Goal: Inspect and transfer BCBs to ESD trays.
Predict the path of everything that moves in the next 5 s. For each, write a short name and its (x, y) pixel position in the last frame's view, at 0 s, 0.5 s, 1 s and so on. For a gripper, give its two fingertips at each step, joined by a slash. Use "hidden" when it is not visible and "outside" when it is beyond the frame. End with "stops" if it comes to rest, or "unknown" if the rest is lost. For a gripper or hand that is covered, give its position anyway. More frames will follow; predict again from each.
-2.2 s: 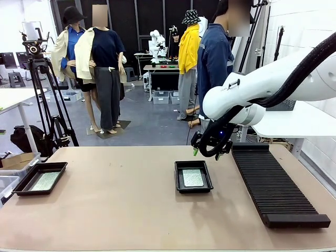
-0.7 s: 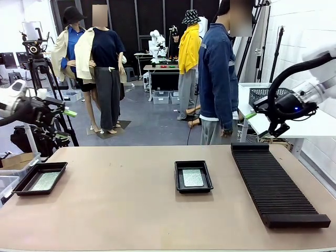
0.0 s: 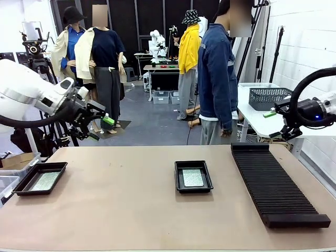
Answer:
robot's left gripper: (112, 123)/(99, 139) (135, 129)/(118, 142) (150, 142)/(132, 152) (162, 152)/(143, 159) (169, 154)/(149, 161) (177, 160)/(158, 166) (183, 165)/(164, 171) (186, 167)/(166, 172) (186, 170)/(170, 174) (183, 172)/(175, 174) (178, 175)/(177, 175)
robot's right gripper: (269, 137)/(264, 117) (276, 138)/(273, 117) (279, 138)/(275, 118) stops

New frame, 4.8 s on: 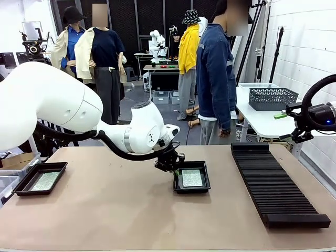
black tray with circuit board: (192, 177) (191, 178) (191, 178) (191, 178) (189, 178) (178, 178) (162, 178) (146, 178) (130, 178) (114, 178) (100, 179)
robot's left gripper: (179, 174)/(177, 175) (178, 175)/(177, 175) (178, 175)/(177, 175) (178, 175)/(177, 175) (177, 173)/(177, 174) (167, 173)/(167, 173) (150, 170)/(150, 170) (136, 173)/(135, 173) (118, 171)/(118, 171) (103, 172)/(102, 172) (88, 174)/(87, 174)

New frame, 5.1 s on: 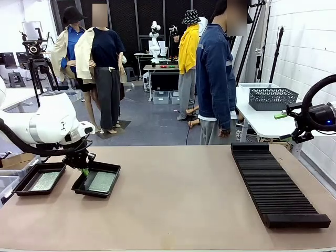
black tray with circuit board: (97, 180) (87, 180) (84, 181) (81, 181) stops
robot's left gripper: (86, 174)/(85, 174) (76, 175)/(76, 175) (70, 177)/(70, 177) (71, 176)/(67, 176) (76, 167)/(62, 168) (80, 159)/(59, 160) (80, 159)/(59, 160) (80, 159)/(59, 160) (80, 159)/(59, 160) (80, 158)/(59, 160) (75, 146)/(55, 151)

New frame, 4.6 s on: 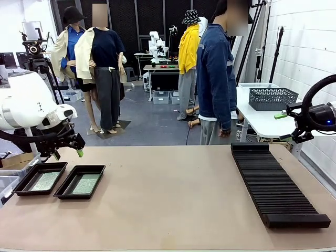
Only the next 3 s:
robot's left gripper: (80, 156)/(59, 159) (73, 143)/(52, 150) (60, 129)/(44, 143) (48, 122)/(39, 140) (36, 119)/(32, 139) (31, 123)/(29, 143) (30, 124)/(29, 144)

